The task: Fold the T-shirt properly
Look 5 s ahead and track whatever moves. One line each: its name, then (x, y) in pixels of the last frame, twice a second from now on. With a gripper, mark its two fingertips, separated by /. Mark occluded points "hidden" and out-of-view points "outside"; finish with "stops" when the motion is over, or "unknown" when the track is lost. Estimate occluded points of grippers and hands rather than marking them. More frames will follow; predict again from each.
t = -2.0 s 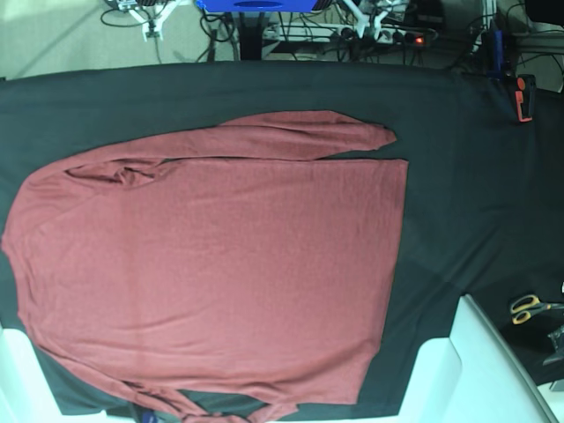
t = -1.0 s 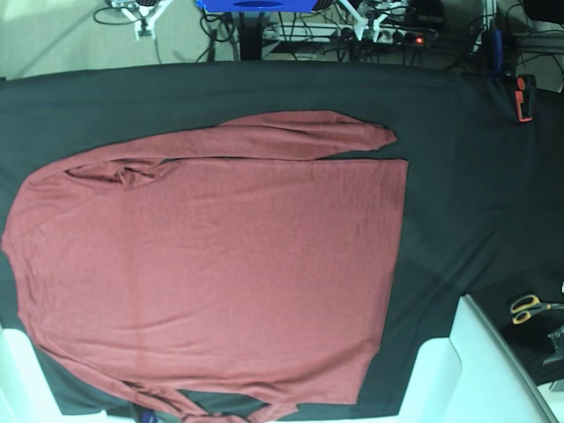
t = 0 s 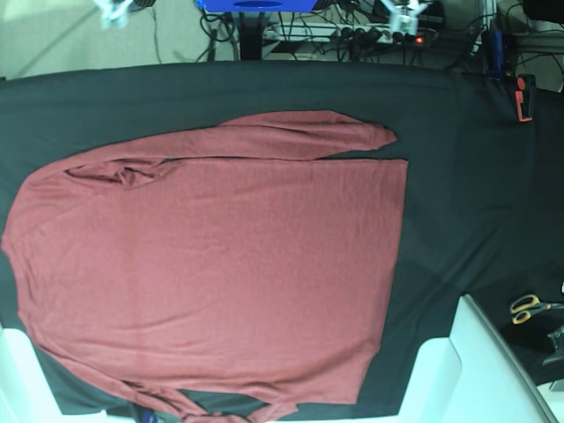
robot's left gripper: (382, 10)/(382, 10) (434, 53)/(433, 53) (474, 120)/(463, 120) (431, 113)/(415, 115) (415, 122)/(400, 124) (417, 125)/(402, 127) (412, 133)/(380, 140) (385, 141)/(358, 150) (370, 140)/(343, 147) (357, 136)/(351, 138) (354, 138)/(352, 139)
robot's right gripper: outside (61, 48)/(60, 48) (54, 136)/(26, 134) (62, 137)/(37, 127) (64, 140)/(41, 128) (65, 138)/(42, 126) (65, 137)/(42, 125) (64, 140)/(41, 128) (60, 178)/(44, 160) (57, 186)/(45, 170) (58, 174)/(57, 173)

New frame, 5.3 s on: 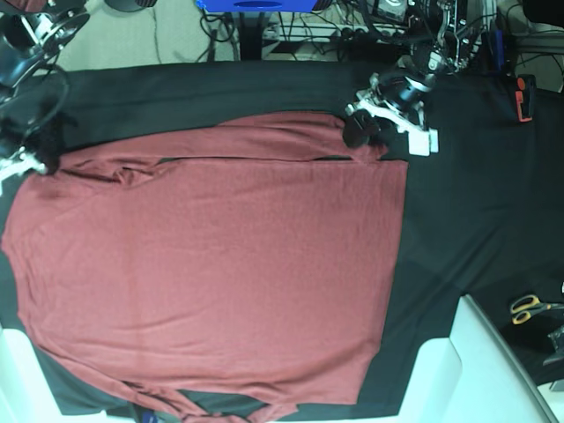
red long-sleeved T-shirt: (208, 263) (209, 268) (209, 275) (209, 278) stops
robot's left gripper: (355, 145)/(353, 145) (353, 174)/(350, 174) (354, 204)/(352, 205) (352, 236)/(350, 237) (350, 260)/(348, 261) (317, 270)/(315, 271) (327, 275)/(325, 276) (365, 275)/(332, 288) (396, 204)/(389, 205) (388, 170)/(382, 172) (398, 164)/(378, 172)
robot's right gripper: (51, 175)/(50, 174) (60, 197)/(59, 196) (51, 227)/(50, 226) (50, 234)/(49, 233) (52, 239)/(51, 238) (53, 245)/(53, 244) (56, 254)/(46, 234) (57, 259)/(49, 238) (27, 207)/(25, 184) (15, 233)/(16, 211) (30, 253)/(28, 231)

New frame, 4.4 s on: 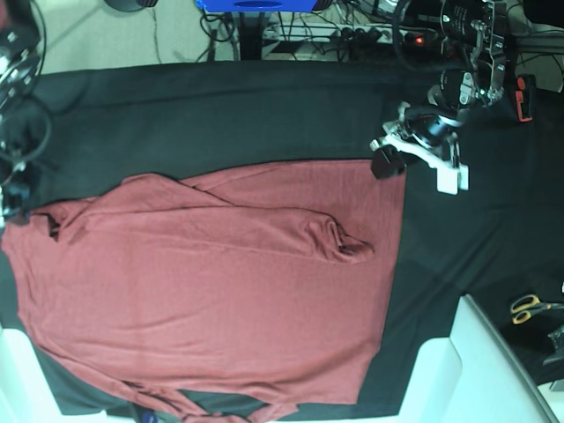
robot's left gripper: (388, 176)/(381, 177) (397, 164)/(380, 172) (397, 164)/(378, 173) (398, 164)/(378, 173) (395, 163)/(375, 173) (393, 160)/(370, 171) (418, 146)/(395, 170) (407, 171)/(385, 197) (388, 178)/(379, 188) (382, 191)/(382, 192) (395, 179)/(395, 179)
robot's right gripper: (18, 225)/(19, 202) (27, 254)/(25, 232) (10, 235)/(11, 212) (21, 233)/(24, 209) (23, 238)/(26, 215) (32, 222)/(32, 221) (36, 221)/(36, 220) (36, 220)/(36, 219) (36, 220)/(36, 219) (30, 216)/(30, 215) (21, 212)/(21, 211)

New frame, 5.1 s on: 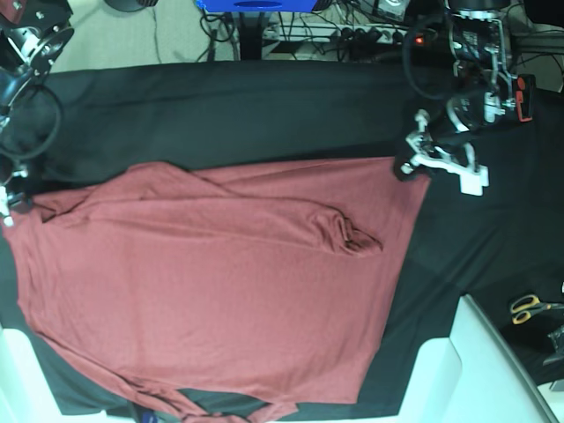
red long-sleeved T-shirt: (213, 276) (214, 256) (213, 242) (212, 228) (211, 214) (210, 212) (209, 212) (208, 215) (206, 219) (208, 230) (209, 238)
robot's left gripper: (403, 178)/(403, 178) (417, 148)/(417, 149) (417, 117)/(417, 118) (409, 87)/(409, 87) (419, 80)/(419, 80) (419, 74)/(418, 74) (420, 87)/(419, 87) (411, 99)/(411, 99) (406, 120)/(406, 120) (407, 127)/(406, 127) (408, 151)/(407, 152)
robot's right gripper: (20, 212)/(20, 211) (14, 187)/(14, 186) (8, 156)/(8, 155) (3, 150)/(3, 149) (7, 145)/(7, 144) (9, 131)/(9, 130) (16, 137)/(15, 136) (18, 141)/(18, 140) (22, 156)/(21, 155) (13, 171)/(12, 170) (7, 181)/(7, 180)

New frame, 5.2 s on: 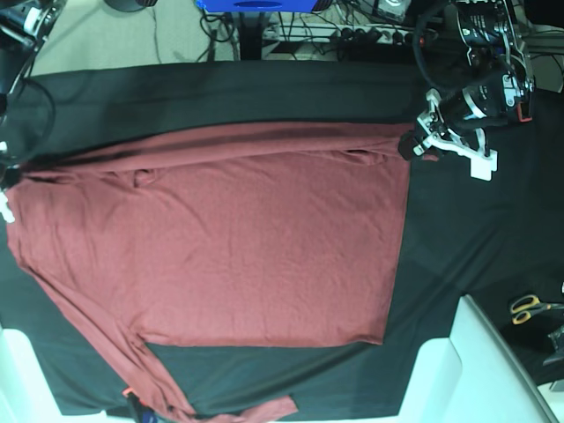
robot's left gripper: (409, 157)/(408, 158) (412, 161)/(412, 161) (410, 172)/(410, 172) (410, 179)/(410, 179) (411, 185)/(410, 186) (412, 185)/(412, 185) (413, 185)/(412, 186) (451, 188)/(431, 208) (434, 176)/(434, 176) (404, 170)/(404, 170) (410, 160)/(409, 160)
robot's right gripper: (8, 186)/(8, 185) (27, 198)/(26, 197) (27, 206)/(27, 205) (26, 204)/(25, 203) (28, 209)/(28, 209) (37, 210)/(37, 209) (40, 215)/(34, 206) (3, 239)/outside (10, 202)/(10, 201) (13, 211)/(13, 210) outside

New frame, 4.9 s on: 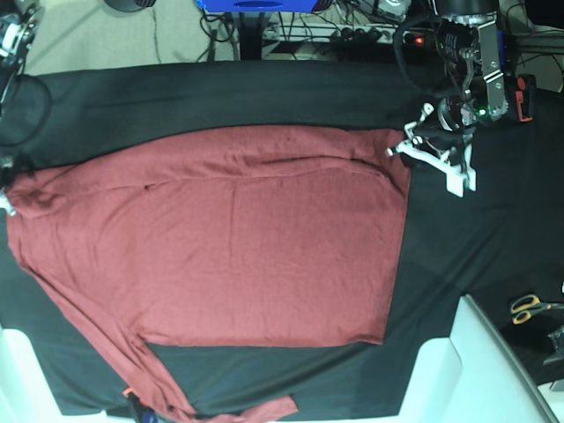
red long-sleeved T-shirt: (210, 243) (210, 243) (210, 243) (210, 243) (210, 243) (210, 243) (210, 243) (210, 243) (214, 231) (221, 212) (224, 199)
robot's left gripper: (409, 165)/(409, 165) (426, 179)/(426, 179) (432, 126)/(432, 126) (413, 115)/(391, 133) (408, 133)/(387, 152) (405, 145)/(385, 166) (388, 145)/(387, 146) (400, 147)/(400, 147) (405, 123)/(404, 123) (435, 107)/(435, 107) (435, 95)/(435, 95)
robot's right gripper: (1, 196)/(0, 195) outside (15, 189)/(7, 158) (13, 194)/(12, 164) (5, 209)/(7, 180) (15, 214)/(15, 188) (14, 209)/(14, 190) (14, 194)/(14, 193) outside (6, 157)/(6, 156) (6, 137)/(6, 136)

